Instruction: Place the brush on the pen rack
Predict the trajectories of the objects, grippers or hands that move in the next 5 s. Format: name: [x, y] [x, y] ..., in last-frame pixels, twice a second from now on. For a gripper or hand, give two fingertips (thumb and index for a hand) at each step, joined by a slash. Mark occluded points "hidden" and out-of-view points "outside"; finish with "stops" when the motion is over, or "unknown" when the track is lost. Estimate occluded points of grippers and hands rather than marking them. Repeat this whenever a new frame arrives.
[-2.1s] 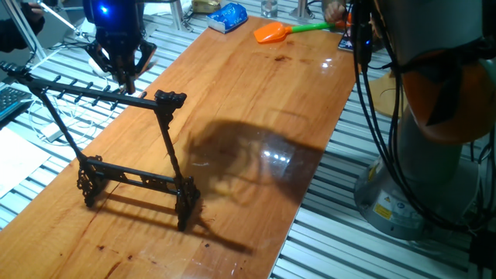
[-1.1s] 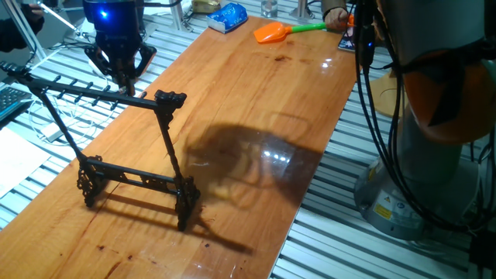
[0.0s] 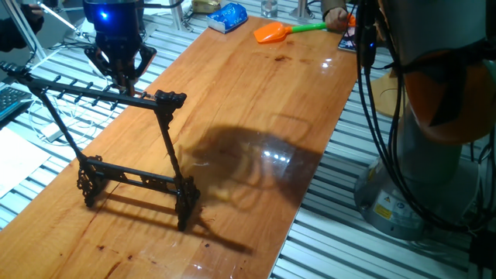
thin dark paintbrush: [139, 95] [133, 140] [130, 159] [134, 155] [138, 151] [153, 142] [153, 95] [142, 69] [131, 61] [125, 67] [123, 69]
hand on the right: [343, 22]/[336, 29] [342, 19]/[335, 25] [341, 16]/[335, 22] [280, 57]/[270, 59] [220, 98]/[204, 96] [179, 120]/[171, 121] [168, 83]/[164, 80] [164, 54]/[161, 50] [189, 41]/[185, 38] [259, 44]/[252, 43] [317, 48]/[310, 51]
gripper: [126, 95]/[130, 95] [126, 95]/[131, 95] [126, 96]/[131, 96] [125, 95]/[129, 96] [123, 89]/[128, 90] [118, 79]/[129, 80] [116, 75]/[130, 76] [119, 73]/[133, 74] [121, 74]/[129, 74] [121, 78]/[125, 78] [122, 80]/[126, 79]

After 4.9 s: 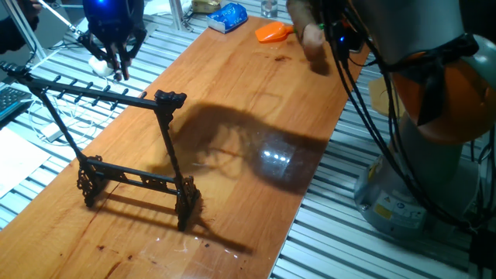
thin dark paintbrush: [122, 69] [125, 72] [126, 72] [127, 74] [128, 78] [128, 77] [127, 74] [128, 80] [131, 82] [135, 87] [137, 90]
hand on the right: [317, 47]/[310, 49] [316, 56]/[311, 61] [316, 58]/[312, 64] [316, 58]/[312, 63] [317, 57]/[312, 63] [317, 57]/[312, 63] [317, 57]/[312, 63] [317, 57]/[312, 63] [287, 42]/[280, 40] [203, 79]/[175, 71] [171, 91]/[150, 80]
gripper: [121, 79]/[125, 78] [125, 85]/[128, 85] [126, 88]/[130, 87] [124, 86]/[128, 86] [124, 92]/[128, 92] [123, 88]/[127, 88] [122, 85]/[126, 85] [123, 90]/[127, 90] [124, 93]/[128, 93] [128, 103]/[131, 103] [128, 104]/[132, 104]

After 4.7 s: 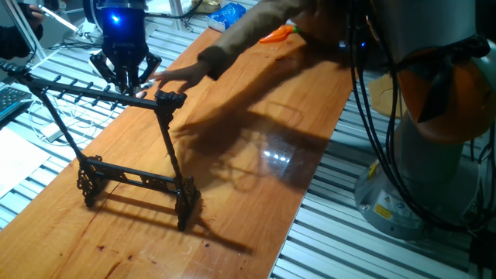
thin dark paintbrush: [136, 88] [138, 91] [139, 92] [140, 94] [141, 95] [141, 96] [140, 101] [130, 128] [127, 139] stops
hand on the right: [177, 92]/[149, 78] [167, 90]/[150, 82] [159, 88]/[151, 85] [159, 90]/[152, 87] [158, 92]/[153, 88] [159, 94]/[154, 90] [164, 97]/[157, 94] [222, 80]/[214, 75] [304, 23]/[298, 19] outside outside
hand on the left: [38, 10]/[43, 16] [38, 11]/[43, 16] [38, 12]/[43, 17] [38, 12]/[43, 17] [38, 12]/[43, 17] [38, 12]/[43, 17] [38, 12]/[43, 17] [37, 10]/[43, 15] [36, 6]/[42, 10] [35, 2]/[40, 5] [39, 3]/[45, 6]
gripper: [128, 104]/[131, 104] [128, 105]/[132, 105] [128, 106]/[132, 107] [128, 107]/[132, 107] [128, 107]/[132, 107] [126, 107]/[133, 107] [123, 106]/[137, 107] [123, 106]/[137, 107] [118, 95]/[133, 95] [129, 76]/[133, 76] [149, 70]/[149, 70]

